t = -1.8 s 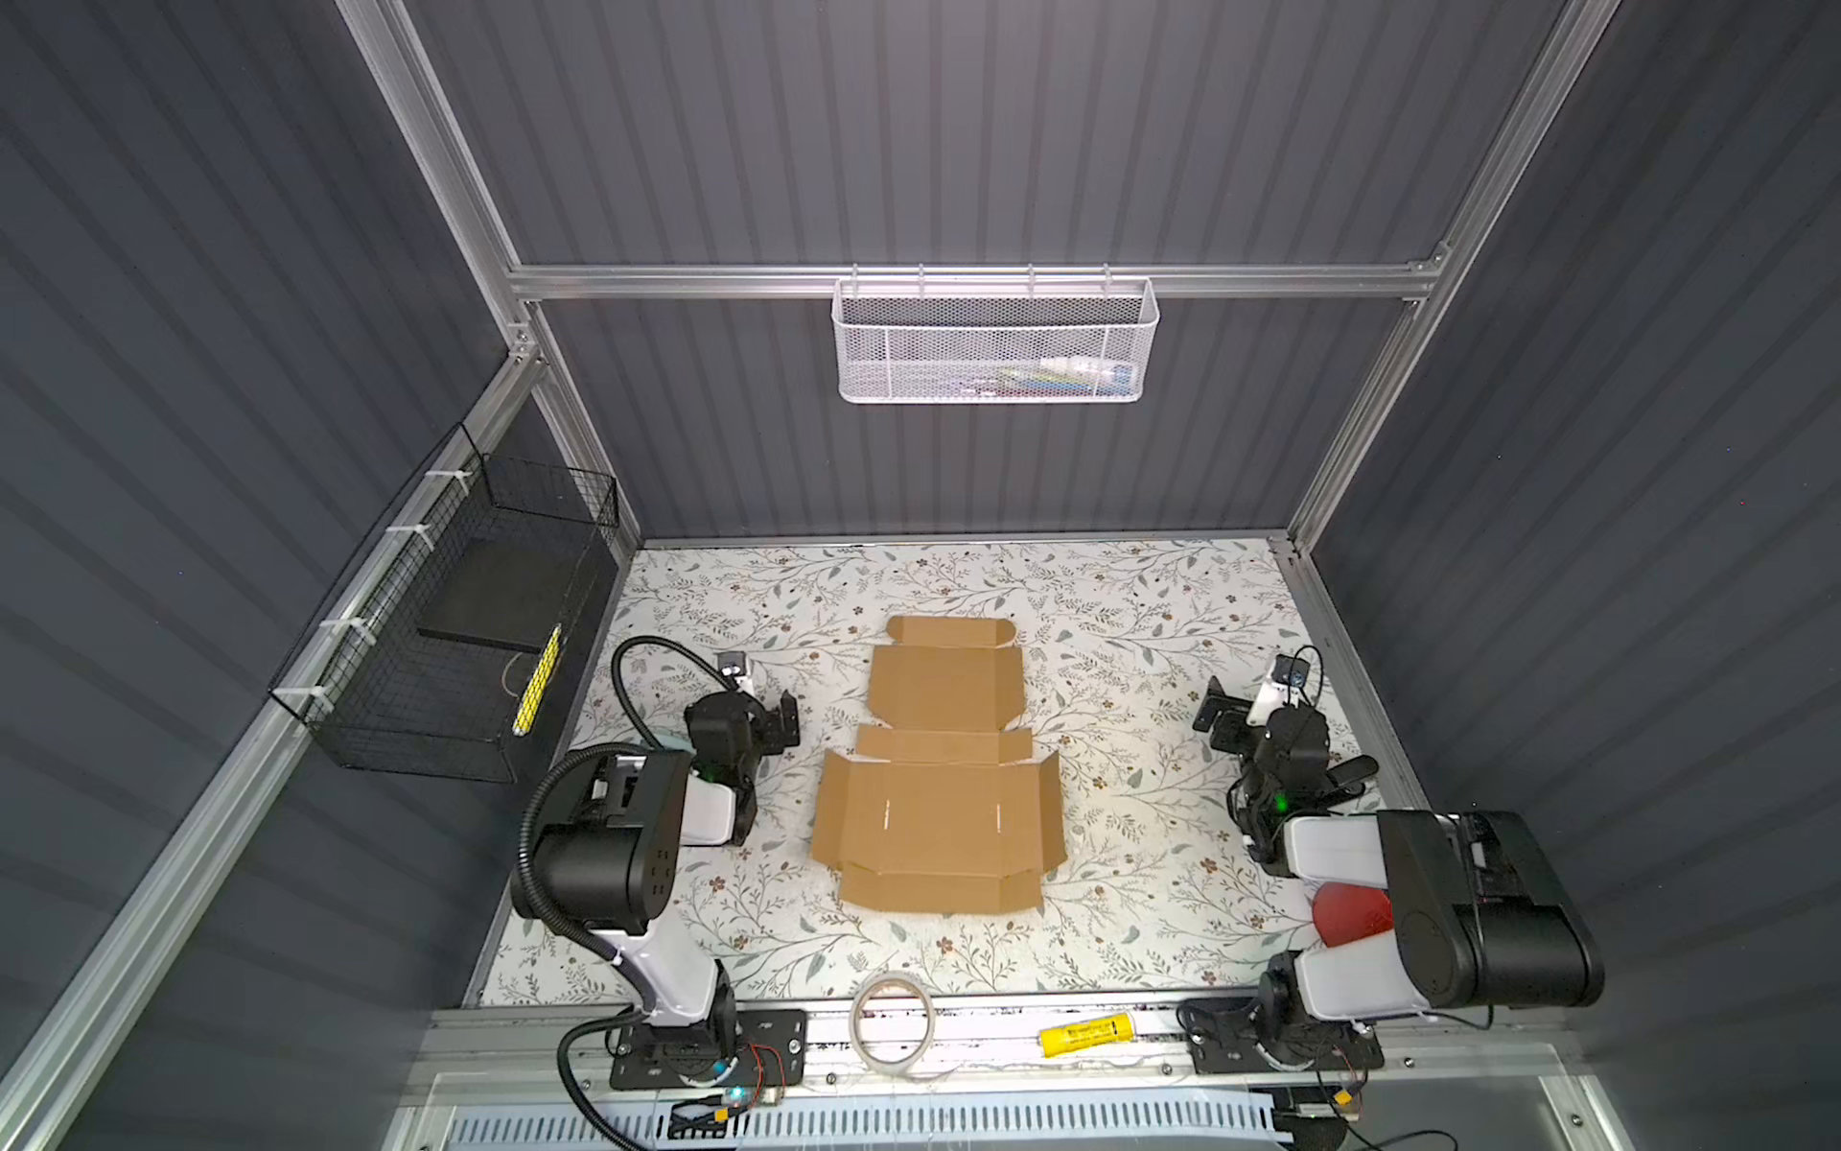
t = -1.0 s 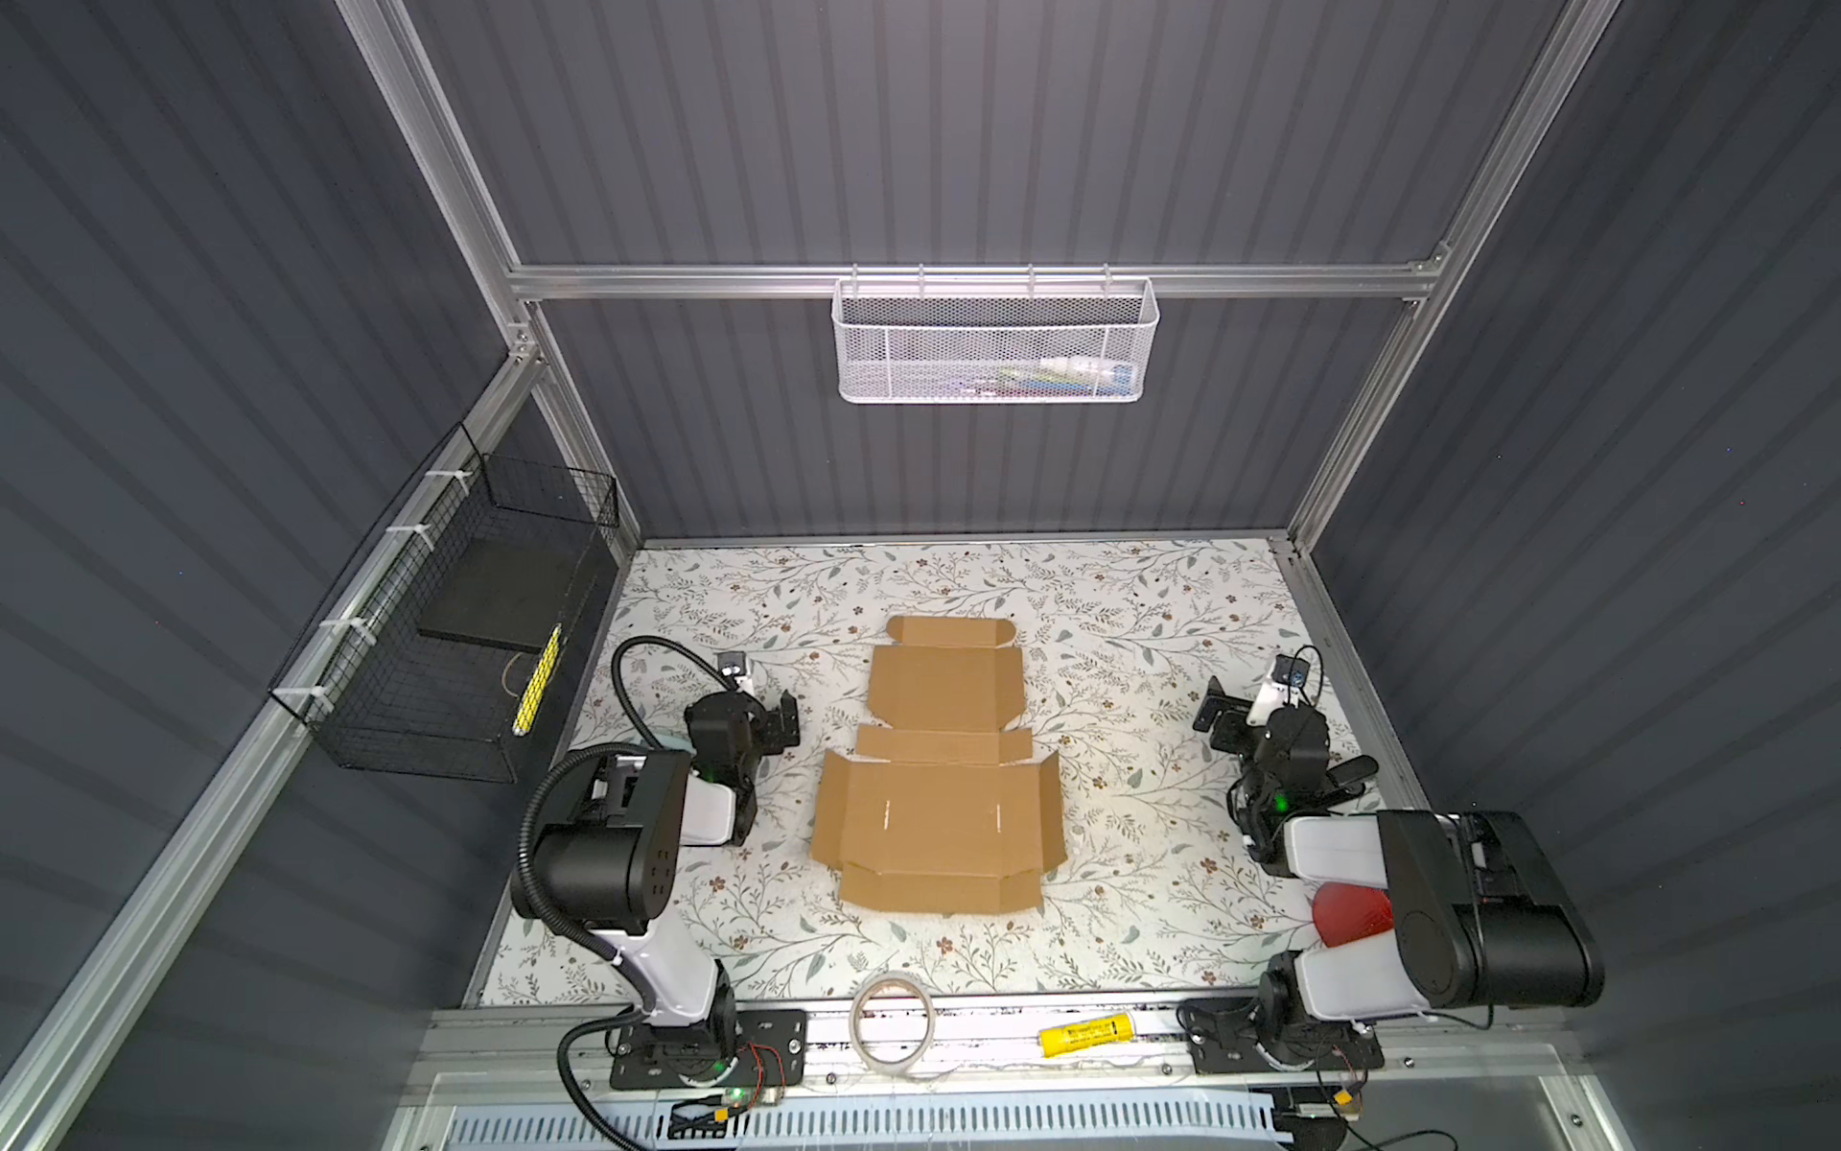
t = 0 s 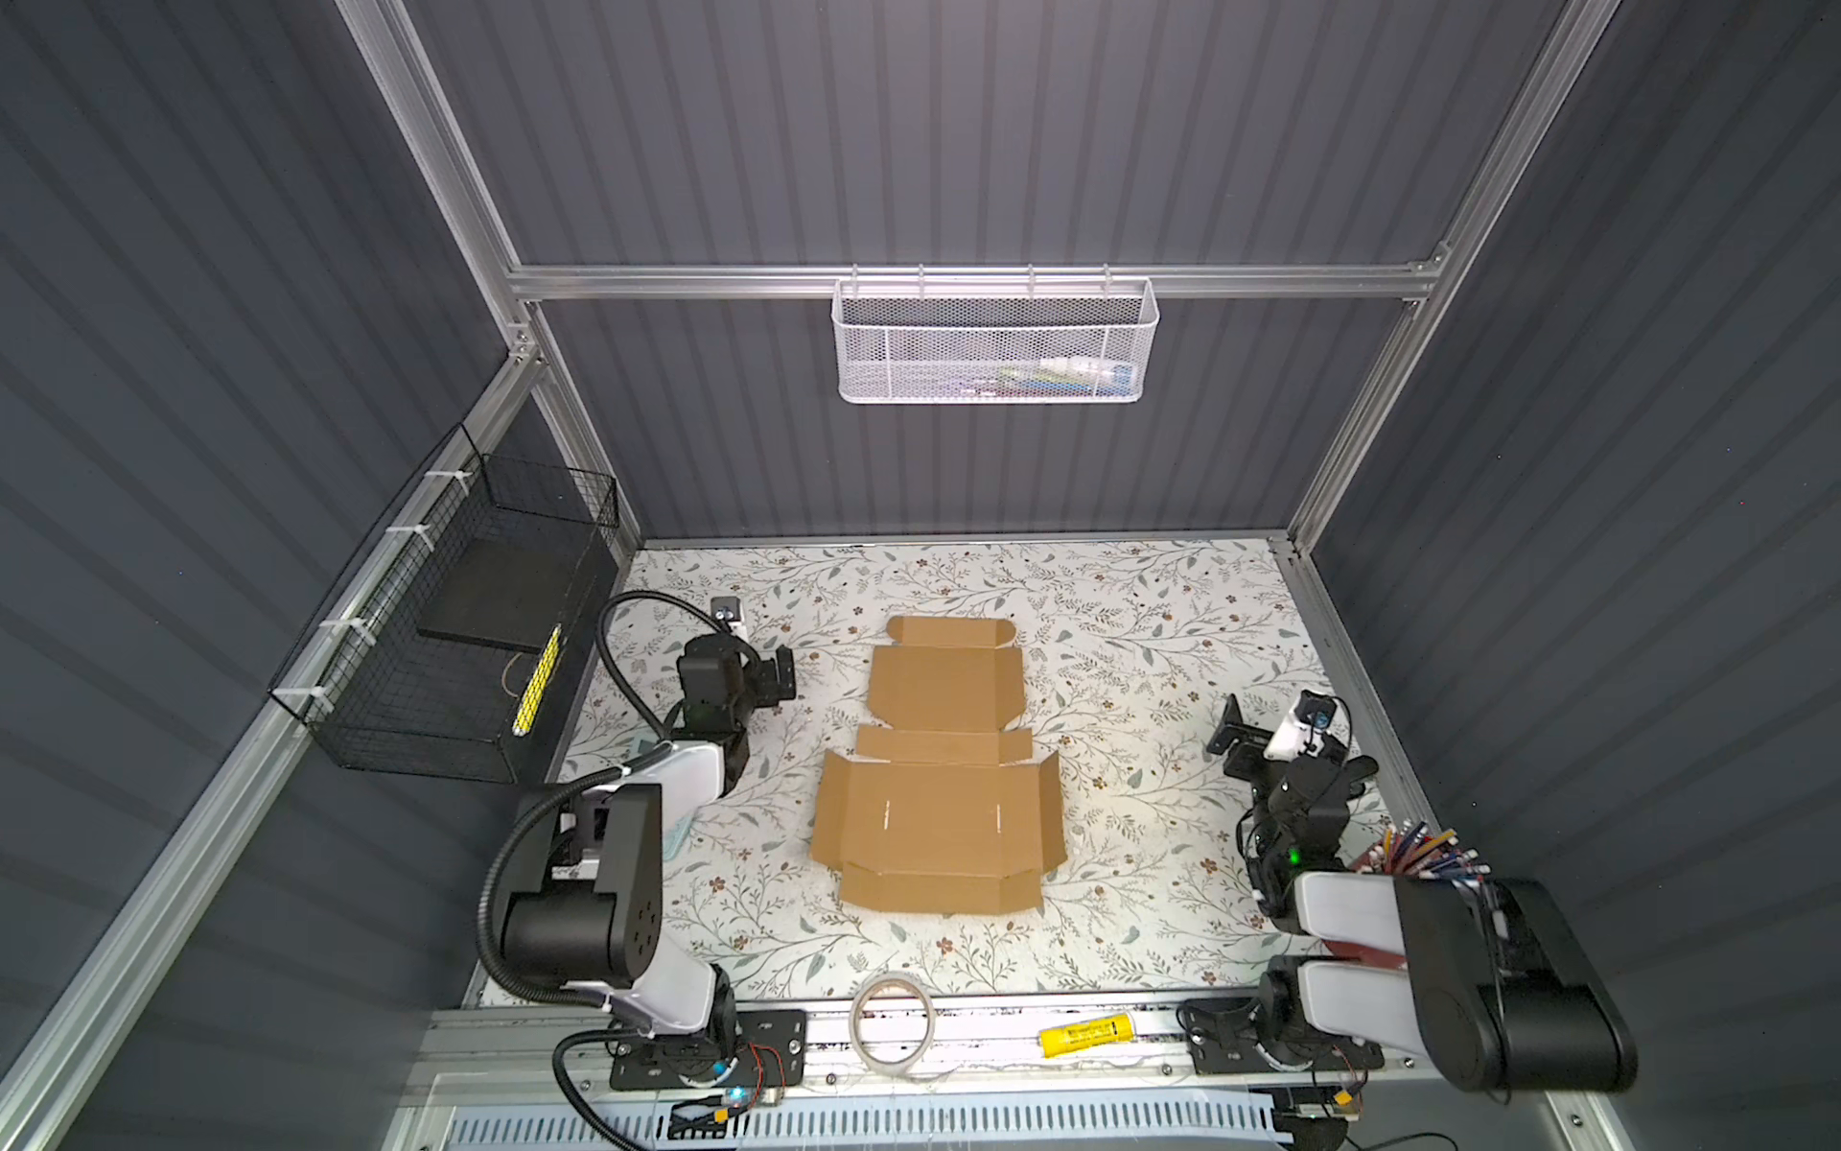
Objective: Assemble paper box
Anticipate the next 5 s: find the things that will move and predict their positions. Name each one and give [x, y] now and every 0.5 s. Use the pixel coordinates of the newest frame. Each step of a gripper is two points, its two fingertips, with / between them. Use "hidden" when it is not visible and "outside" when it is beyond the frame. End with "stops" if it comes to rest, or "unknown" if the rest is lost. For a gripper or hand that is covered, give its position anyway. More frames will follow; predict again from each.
brown cardboard box blank: [941, 777] [941, 777] [941, 777] [941, 777] [941, 777] [941, 772] [938, 769] [954, 757] [972, 745] [982, 743] [987, 742]
robot's left gripper: [711, 654]/[780, 650] [676, 649]/[744, 620] [711, 665]/[777, 641] [805, 678]/[844, 671] [902, 669]/[902, 669] [914, 676]/[915, 676] [909, 674]/[910, 674] [886, 687]/[887, 687] [890, 725]/[891, 725] [898, 717]/[902, 716] [888, 668]/[889, 668]
robot's right gripper: [1233, 694]/[1307, 711] [1292, 640]/[1365, 674] [1139, 691]/[1209, 705] [1055, 757]/[1079, 757] [987, 802]/[988, 802] [960, 825]/[961, 825] [970, 826]/[971, 826] [1000, 800]/[1000, 800] [1040, 739]/[1040, 739] [1058, 714]/[1067, 715] [1063, 734]/[1067, 734]

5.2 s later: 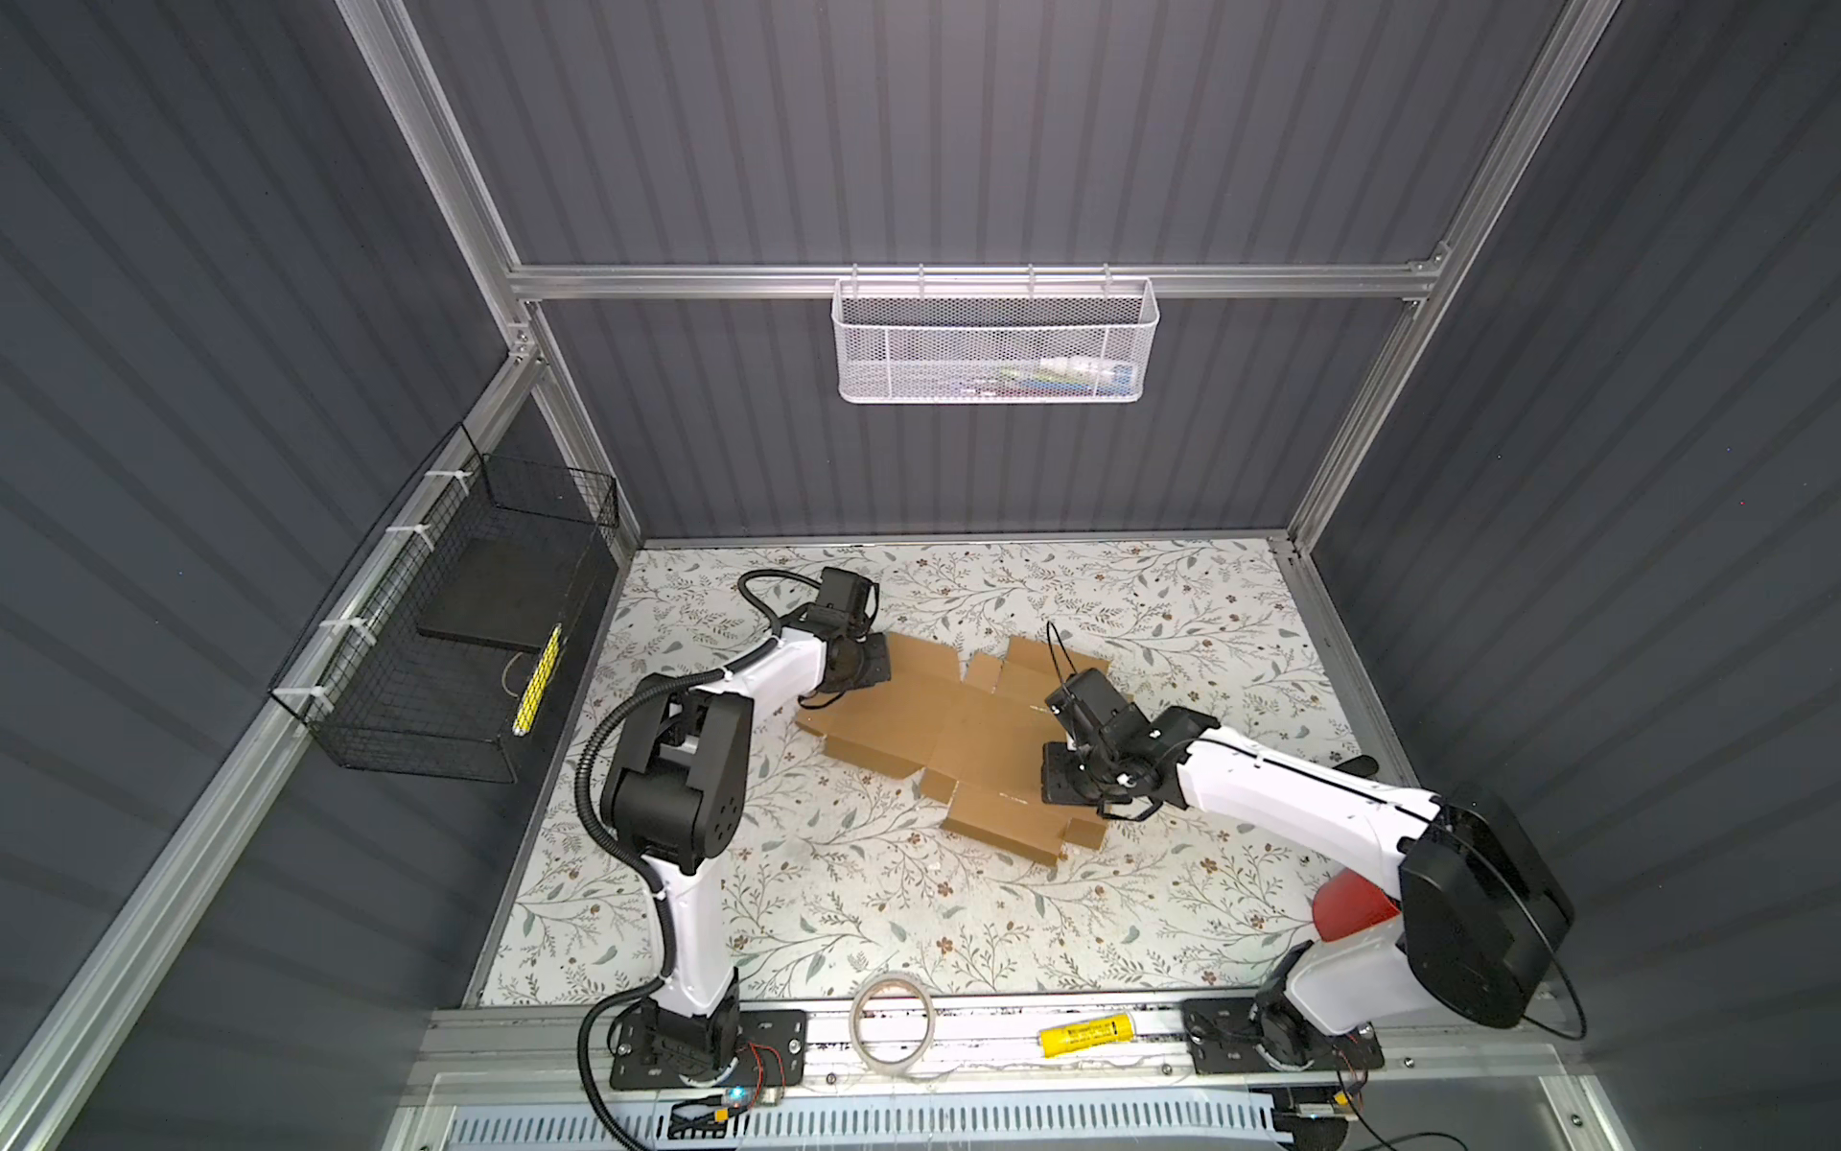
robot's left gripper: [873, 670]/[873, 670] [869, 690]/[870, 689] [867, 699]/[868, 699] [877, 736]/[878, 736] [897, 762]/[898, 762] [904, 696]/[905, 696] [900, 711]/[901, 711] [896, 719]/[897, 719] [890, 743]/[891, 743] [911, 769]/[912, 769] [928, 765]/[928, 765]
robot's right gripper: [1049, 776]/[1051, 776] [1036, 799]/[1037, 799] [1044, 774]/[1046, 774] [1061, 737]/[1066, 738] [1075, 720]/[1082, 722] [1082, 735]/[1091, 737] [1073, 776]/[1084, 778] [1071, 786]/[1076, 787] [1079, 741]/[1081, 742] [1072, 700]/[1077, 701] [1070, 686]/[1079, 688]

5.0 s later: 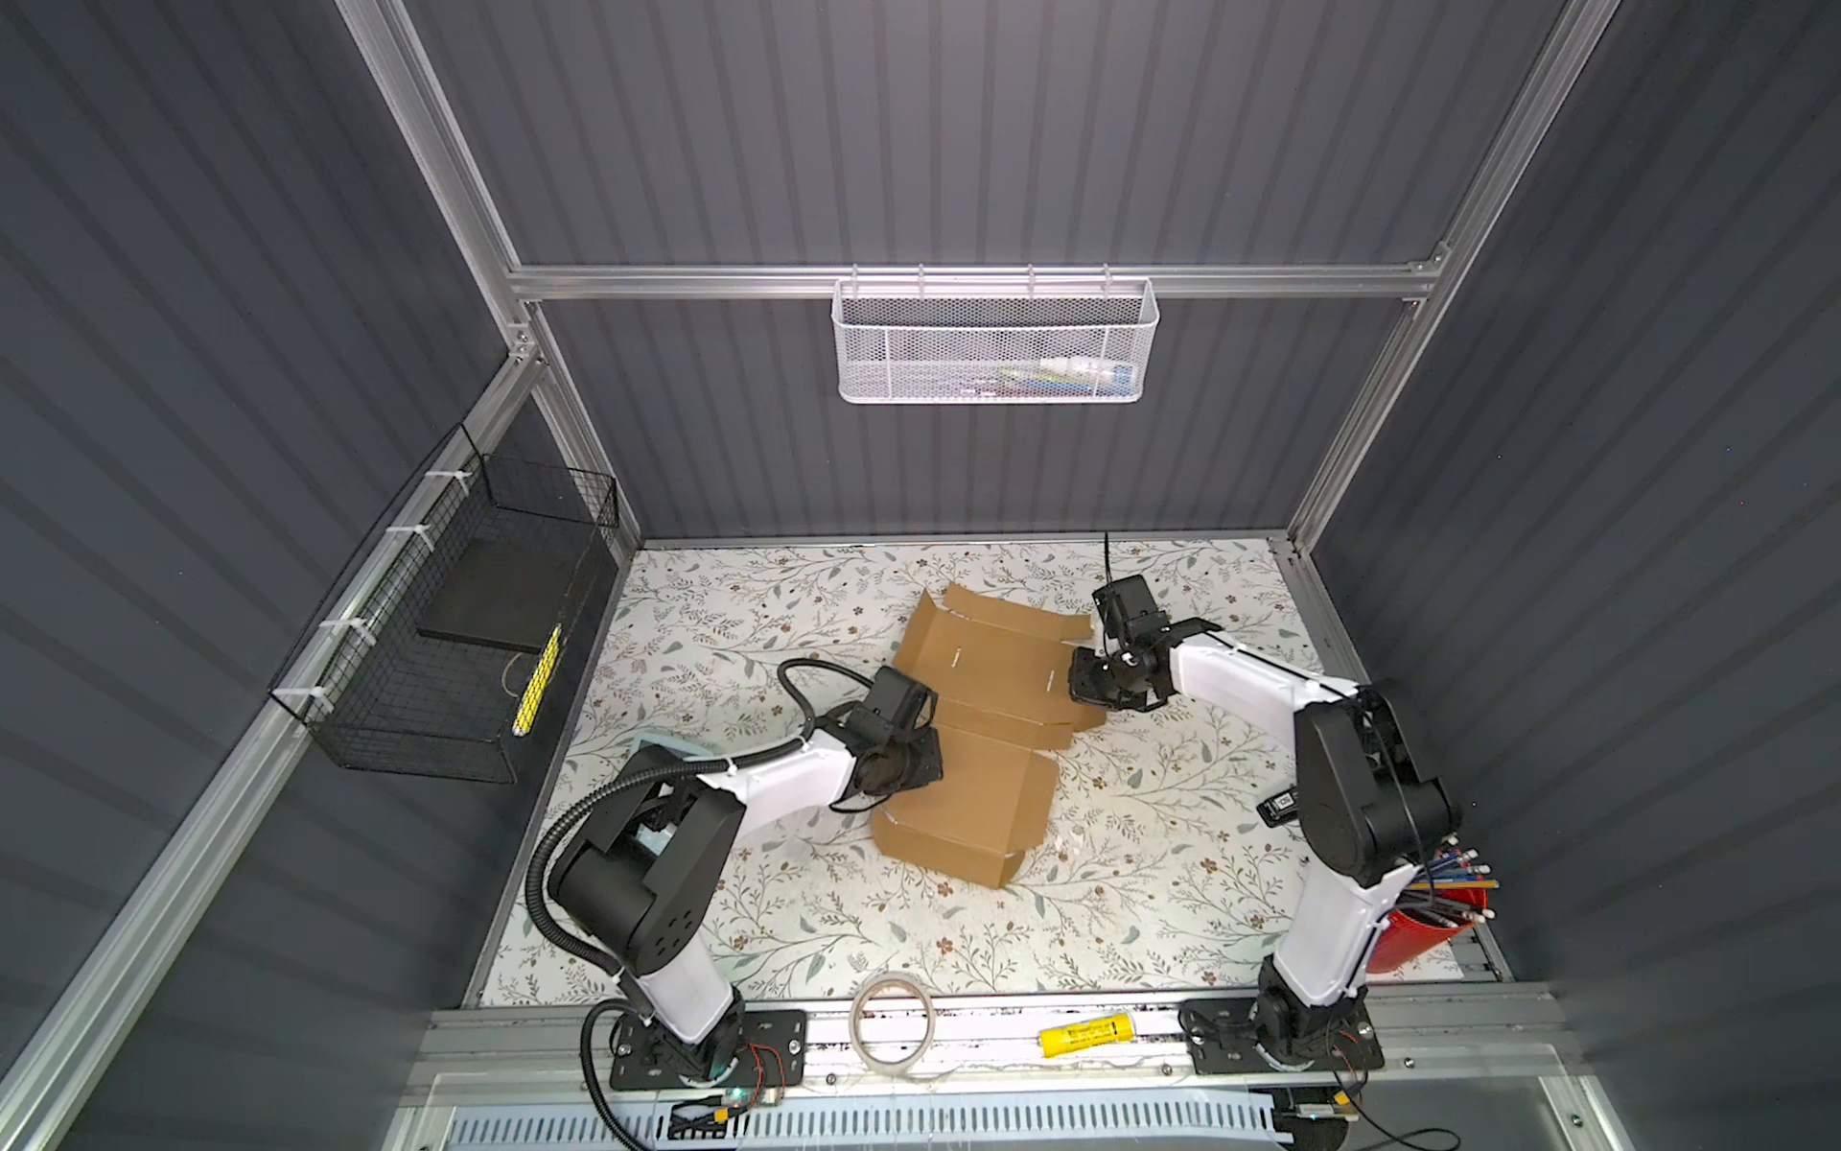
brown cardboard box blank: [987, 725] [987, 725] [987, 725] [984, 723] [972, 720] [967, 721] [964, 722] [964, 722] [964, 722] [953, 733] [947, 729]
robot's left gripper: [928, 765]/[928, 765] [925, 742]/[926, 742] [913, 760]/[913, 760] [915, 767]/[915, 767] [921, 785]/[922, 785] [886, 728]/[940, 717] [826, 681]/[881, 664] [830, 655]/[871, 642] [854, 666]/[872, 661] [865, 672]/[865, 671] [858, 668]/[859, 668]
robot's right gripper: [1070, 686]/[1079, 688] [1026, 743]/[1032, 743] [1010, 800]/[1015, 801] [1017, 792]/[1021, 793] [1021, 768]/[1026, 769] [1023, 759]/[1040, 760] [1032, 748]/[1055, 749] [1036, 718]/[1059, 720] [1032, 718]/[1056, 720] [1027, 718]/[1057, 722] [1009, 682]/[1044, 694]

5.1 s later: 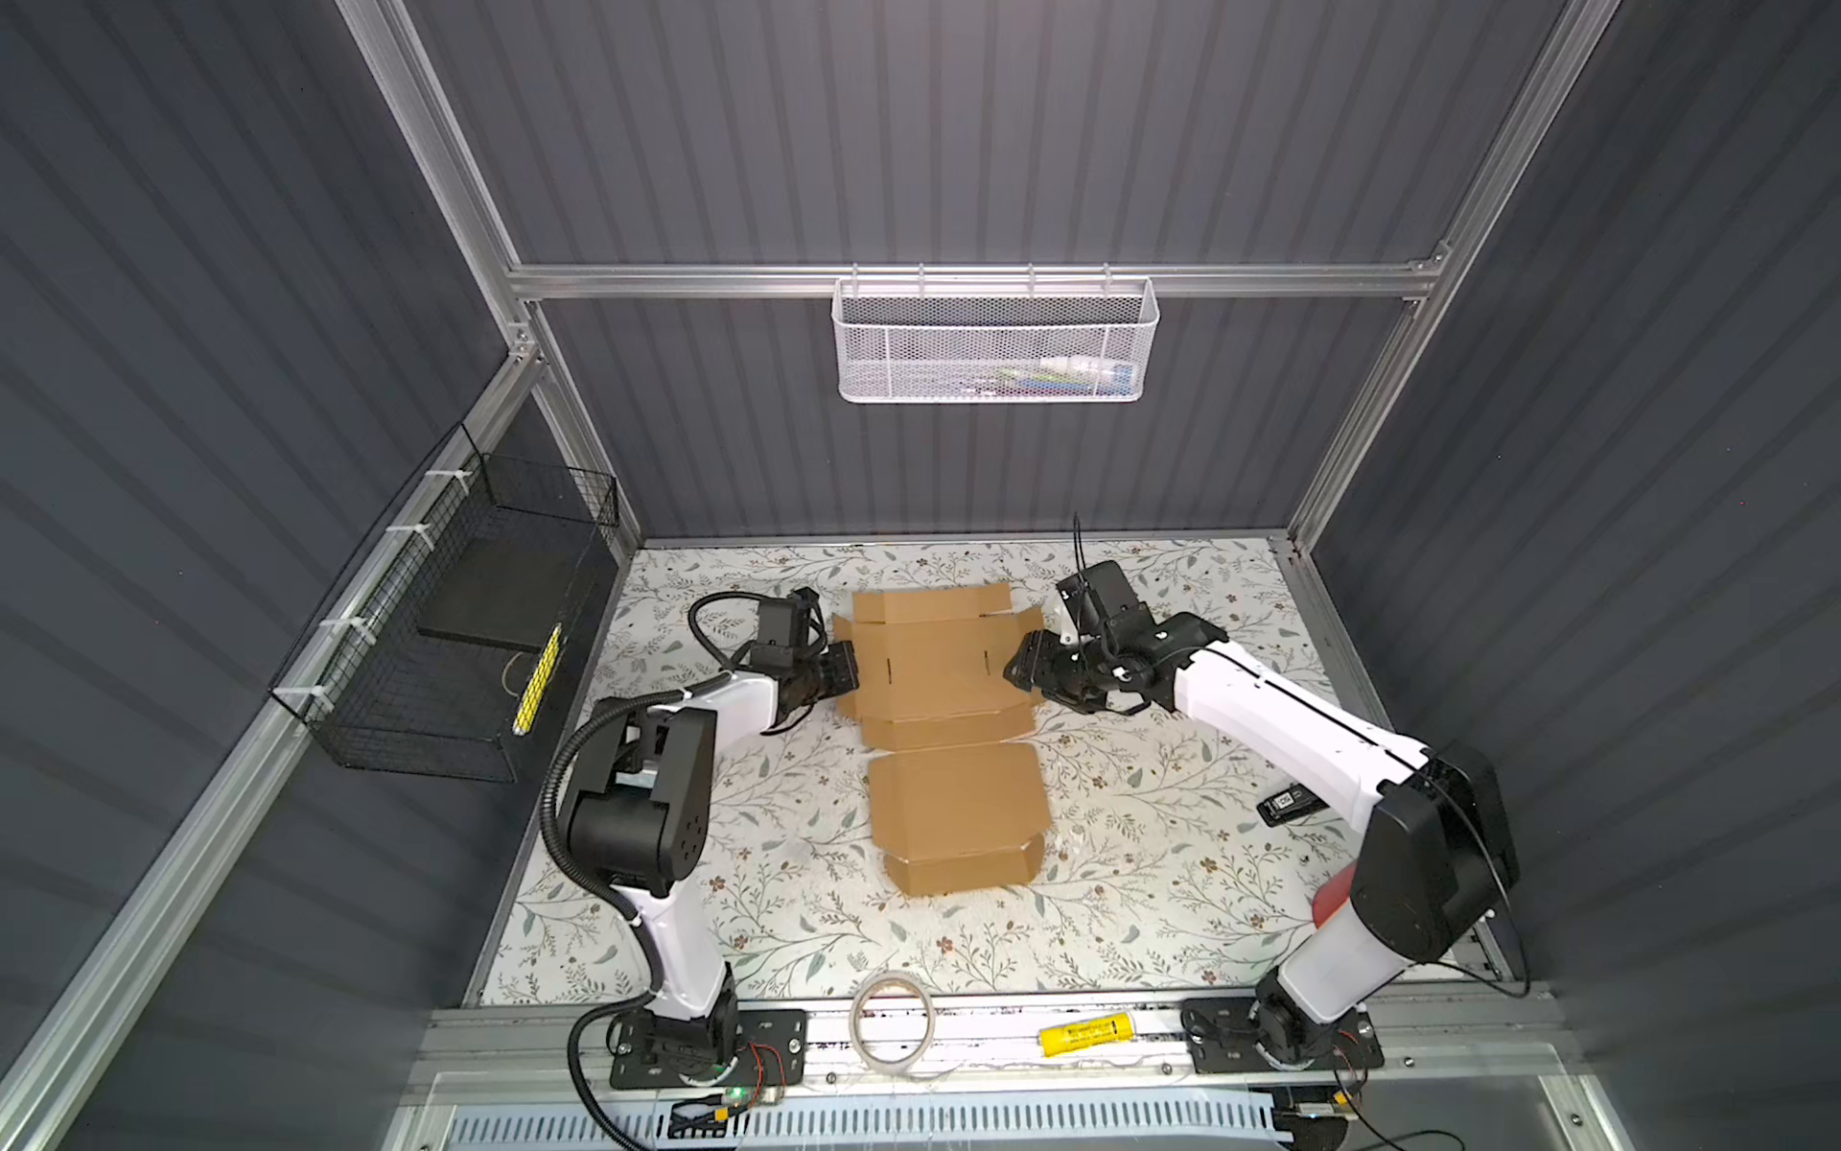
brown cardboard box blank: [946, 728] [945, 707] [945, 692] [955, 697] [967, 699] stops
robot's left gripper: [854, 666]/[855, 666] [842, 651]/[843, 650] [844, 645]/[845, 644] [860, 645]/[861, 645] [873, 646]/[874, 646] stops
robot's right gripper: [1005, 670]/[1041, 684] [985, 601]/[1015, 636] [971, 581]/[999, 623] [969, 568]/[993, 612] [961, 546]/[982, 593] [969, 539]/[989, 587] [973, 536]/[992, 584] [972, 535]/[989, 581] [971, 537]/[986, 577] [967, 552]/[978, 579] [965, 545]/[972, 566]

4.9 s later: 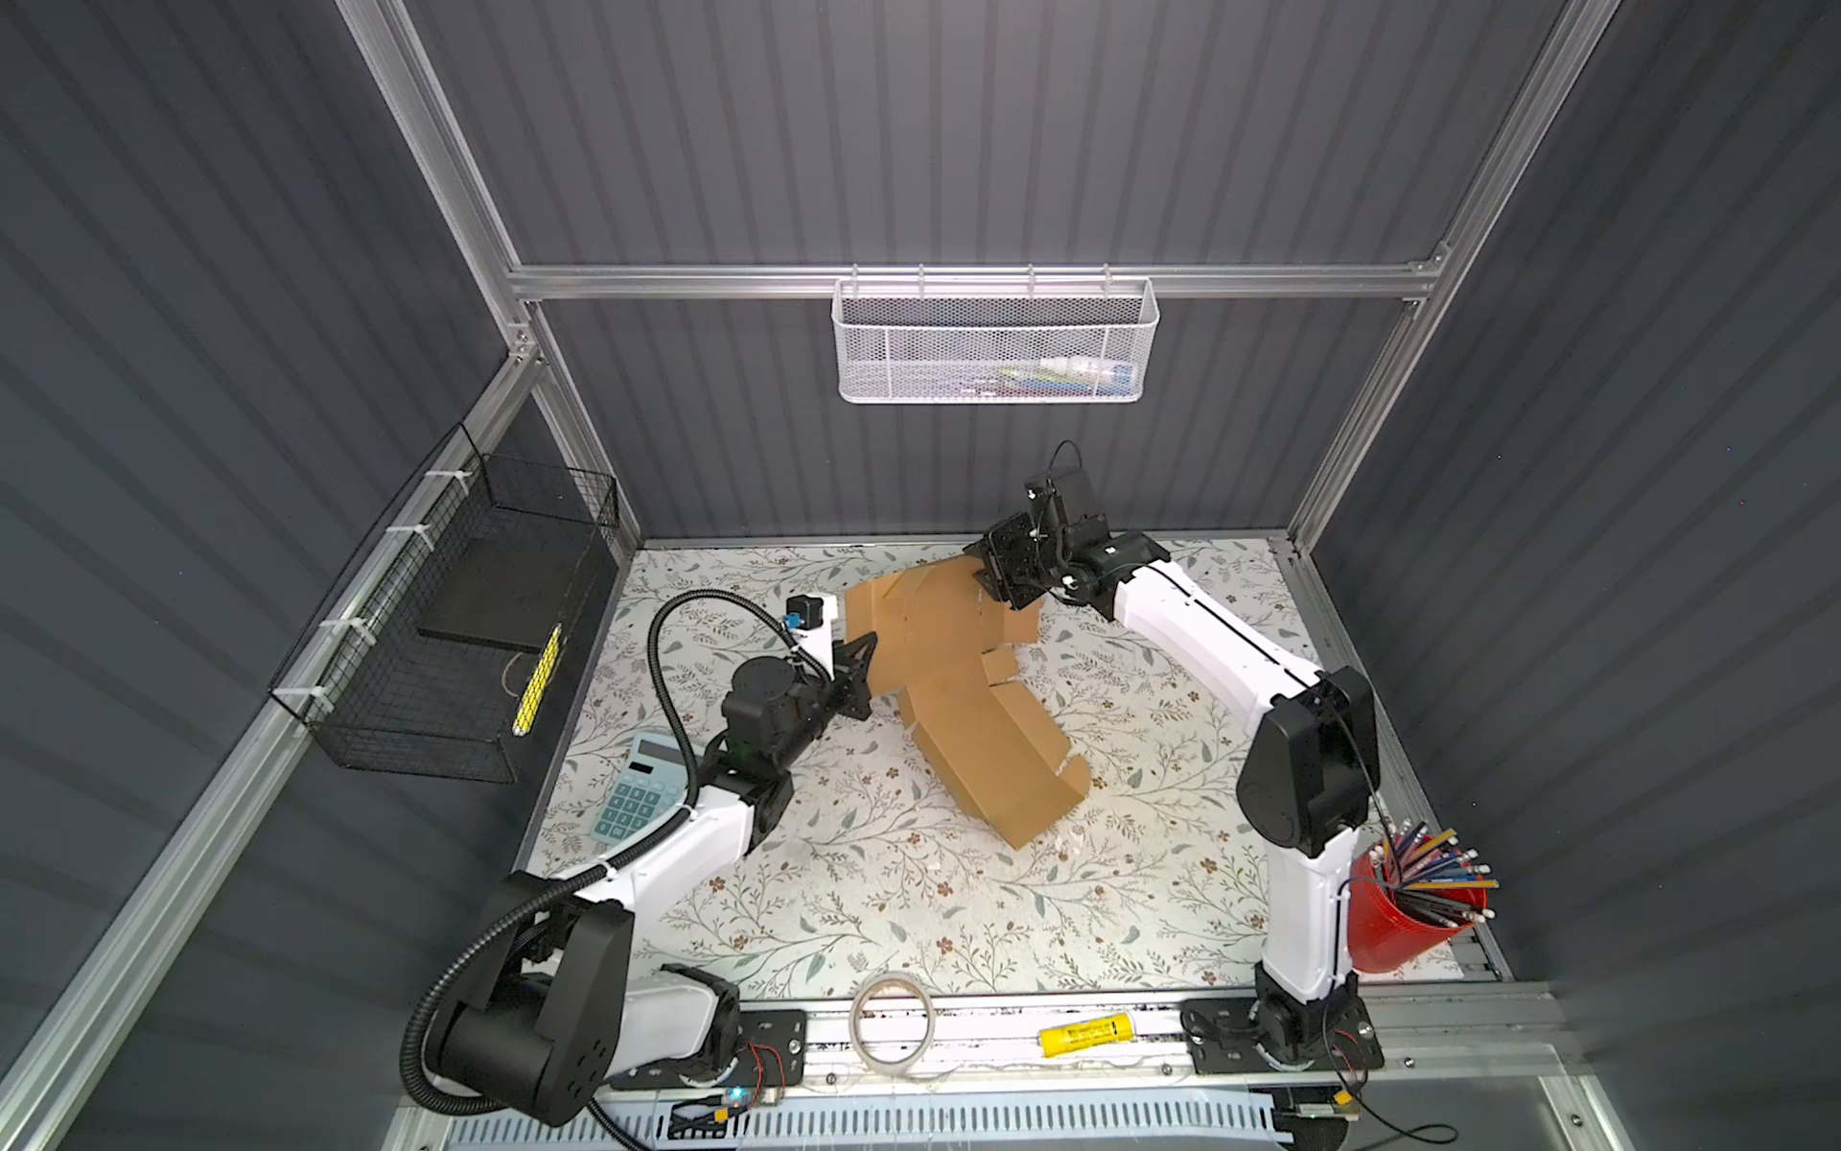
brown cardboard box blank: [967, 688] [969, 688] [981, 686] [988, 688] [994, 688] [995, 688] stops
robot's left gripper: [875, 636]/[876, 636] [877, 635]/[878, 635] [865, 636]/[887, 641] [836, 650]/[873, 655] [828, 672]/[872, 676] [818, 678]/[867, 682] [799, 683]/[854, 687] [821, 697]/[873, 701] [843, 692]/[891, 698] [858, 702]/[903, 707] [889, 717]/[934, 723]
robot's right gripper: [965, 546]/[973, 569] [965, 546]/[967, 553] [966, 561]/[966, 563] [971, 568]/[972, 569] [976, 578]/[977, 579] [975, 579]/[975, 580] [974, 577]/[975, 578] [973, 577]/[973, 578] [961, 587]/[961, 587] [953, 599]/[953, 599] [952, 600]/[953, 600]

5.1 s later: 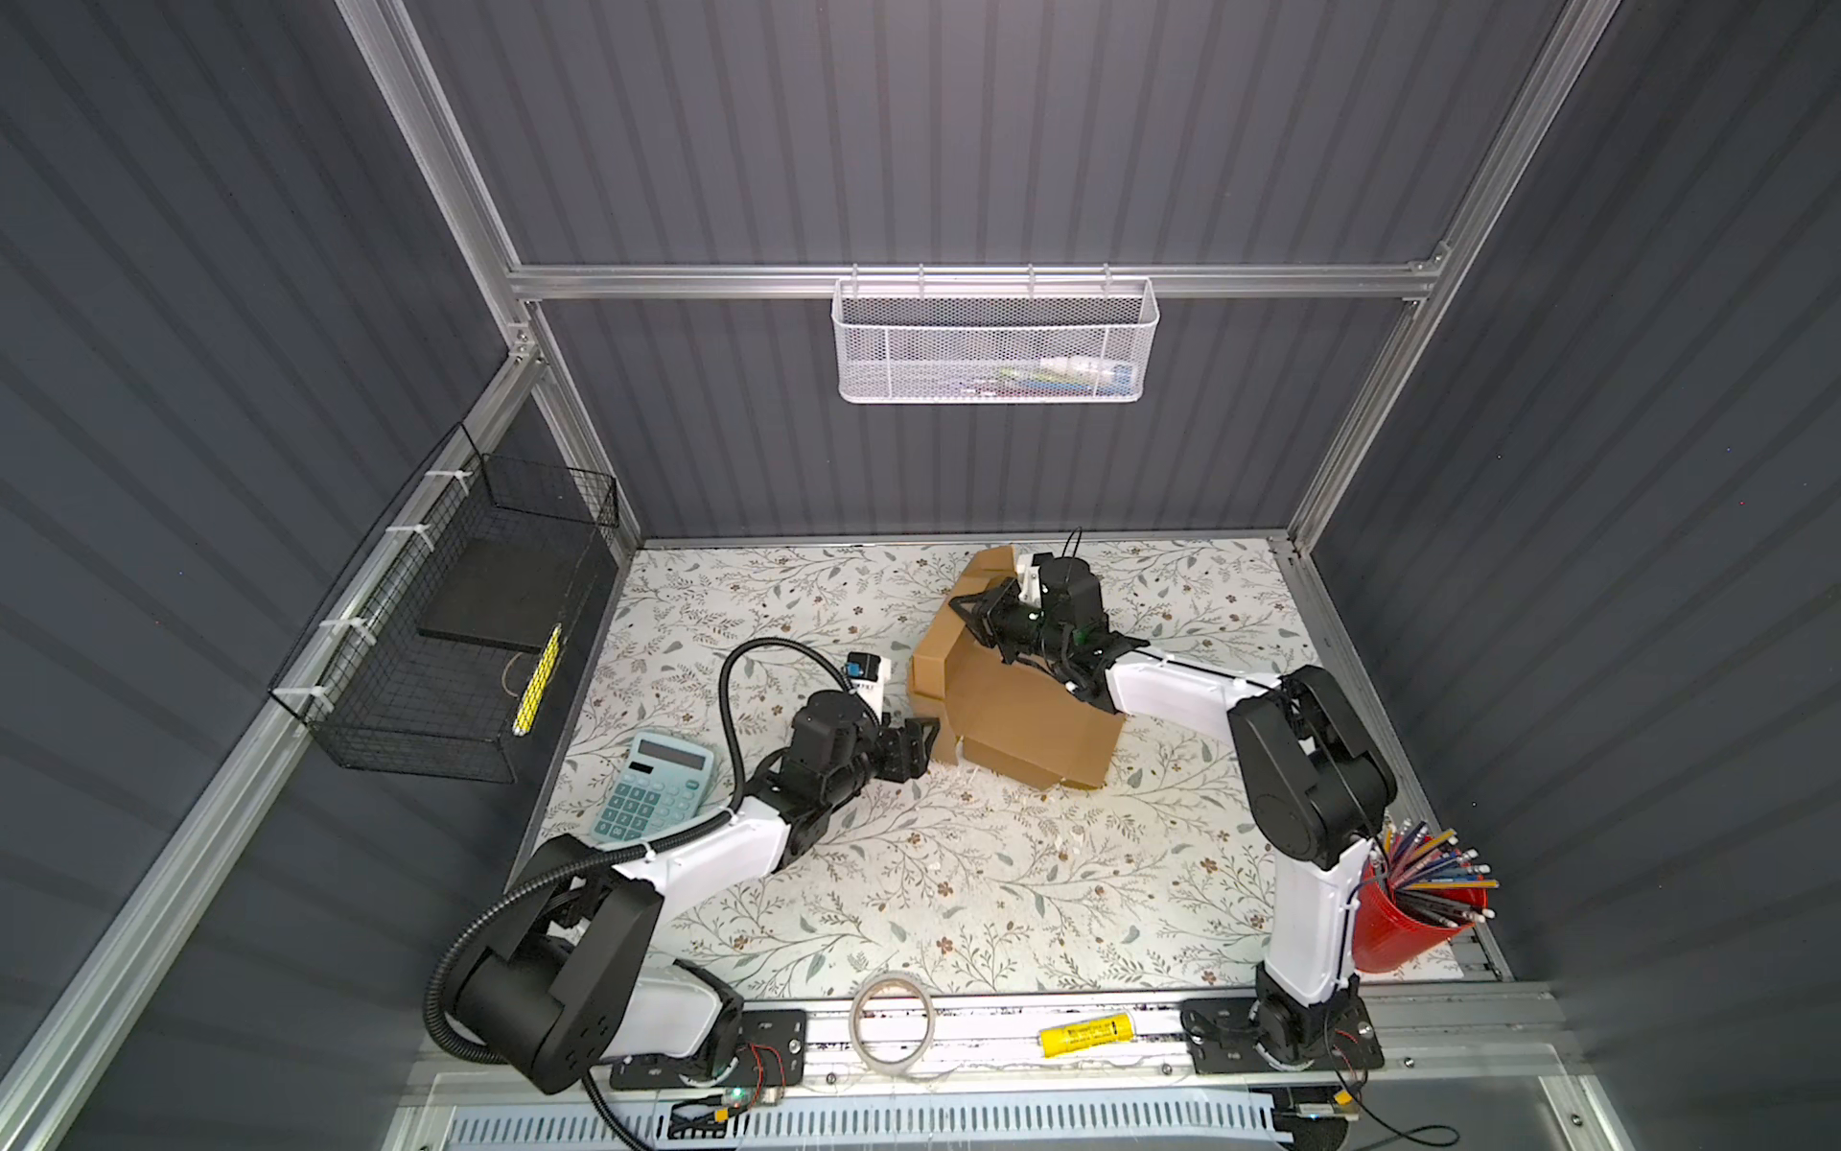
brown cardboard box blank: [1010, 685] [1007, 688] [1010, 688] [1015, 685] [1013, 688] [1015, 693] [1011, 714] [1000, 752] [994, 758] [988, 752] [984, 737]
robot's left gripper: [892, 717]/[937, 723] [906, 722]/[946, 727] [921, 707]/[956, 711] [926, 699]/[966, 701] [911, 692]/[952, 691] [911, 690]/[944, 687] [913, 685]/[934, 683] [919, 681]/[923, 681] [918, 678]/[921, 677] [911, 676]/[913, 676] [904, 670]/[906, 670]
robot's right gripper: [951, 601]/[951, 602] [944, 606]/[944, 607] [944, 604]/[944, 605] [943, 603]/[943, 603] [944, 607]/[944, 608] [946, 608]/[946, 609] [939, 617]/[941, 622] [942, 617]/[951, 633] [952, 621]/[967, 644] [967, 633]/[986, 660] [1000, 662]/[1012, 671]

